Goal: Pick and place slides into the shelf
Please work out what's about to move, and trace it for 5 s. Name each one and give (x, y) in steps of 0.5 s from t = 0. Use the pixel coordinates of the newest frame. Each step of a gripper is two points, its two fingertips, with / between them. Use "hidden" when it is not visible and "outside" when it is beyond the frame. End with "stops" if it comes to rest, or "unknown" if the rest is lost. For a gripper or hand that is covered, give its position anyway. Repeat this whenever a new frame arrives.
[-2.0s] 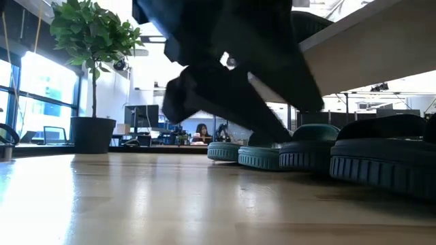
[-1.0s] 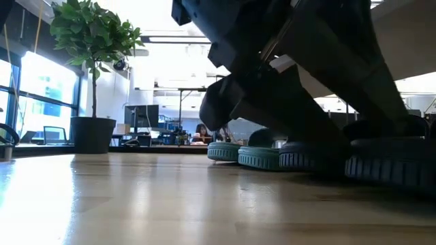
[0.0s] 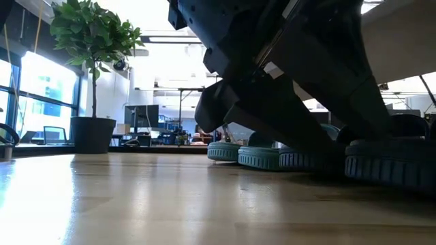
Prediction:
left gripper: (341, 157)/(387, 138) (336, 161)/(378, 141) (331, 166)/(370, 144) (328, 169)/(360, 148) (326, 173)/(350, 155) (322, 173)/(344, 157) (322, 173)/(344, 158) (322, 174)/(345, 159) (324, 174)/(349, 159) (335, 173)/(372, 154) (348, 172)/(399, 148)

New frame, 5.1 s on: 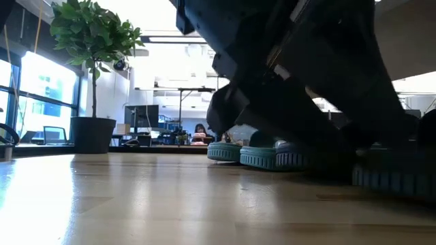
black slide with ribbed sole: (415, 169) (417, 163) (421, 162) stops
left gripper: (350, 171)/(405, 146) (362, 180)/(422, 155) (368, 191)/(423, 169) (334, 156)/(381, 136) (280, 82)/(312, 60) (239, 23)/(257, 1) (247, 26)/(260, 6) (251, 30)/(260, 13) (236, 42)/(244, 29) (224, 54)/(231, 45) (222, 64)/(230, 53)
right gripper: outside outside outside outside outside outside outside (346, 16)/(375, 14) (347, 24)/(375, 22) (345, 35)/(371, 34) (338, 48)/(362, 46)

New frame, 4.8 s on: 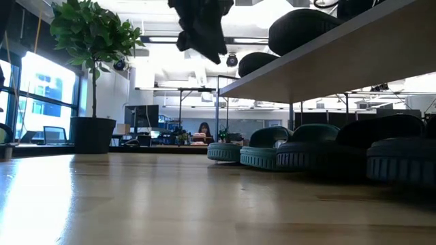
dark rounded slide: (264, 67) (264, 67) (264, 67) (264, 67) (263, 66) (261, 65) (259, 65) stops
left gripper: (219, 63)/(225, 53) (227, 64)/(236, 54) (227, 70)/(236, 61) (229, 78)/(238, 71) (227, 80)/(236, 72) (225, 81)/(234, 73) (226, 78)/(233, 69) (229, 78)/(238, 74) (258, 54)/(267, 37) (286, 34)/(295, 4) (286, 41)/(296, 15)
right gripper: (341, 45)/(364, 44) (335, 52)/(358, 50) (334, 53)/(355, 52) (332, 53)/(353, 52) (332, 53)/(352, 52) (332, 53)/(352, 52) (333, 52)/(352, 51) (334, 48)/(354, 47) (344, 40)/(365, 39) (357, 32)/(378, 30) (361, 29)/(381, 28)

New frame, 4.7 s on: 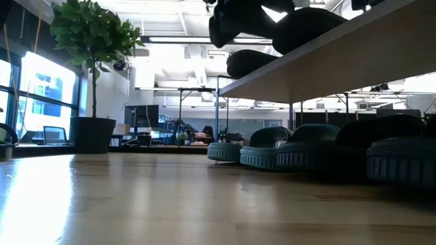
dark rounded slide: (311, 33) (311, 33) (309, 34) (304, 36) (299, 40) (296, 42) stops
left gripper: (286, 39)/(296, 12) (286, 42)/(297, 17) (284, 47)/(294, 25) (278, 54)/(286, 37) (271, 61)/(278, 47) (249, 63)/(257, 46) (223, 59)/(232, 41) outside outside outside outside
right gripper: (361, 30)/(381, 29) (361, 28)/(381, 27) (362, 30)/(383, 29) (366, 36)/(386, 35) (368, 41)/(388, 40) outside outside outside outside outside outside

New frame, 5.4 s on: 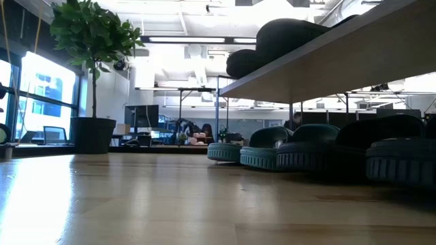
left gripper: outside outside (99, 19)/(101, 12) (111, 43)/(111, 37) (113, 70)/(114, 63) (111, 79)/(114, 71) stops

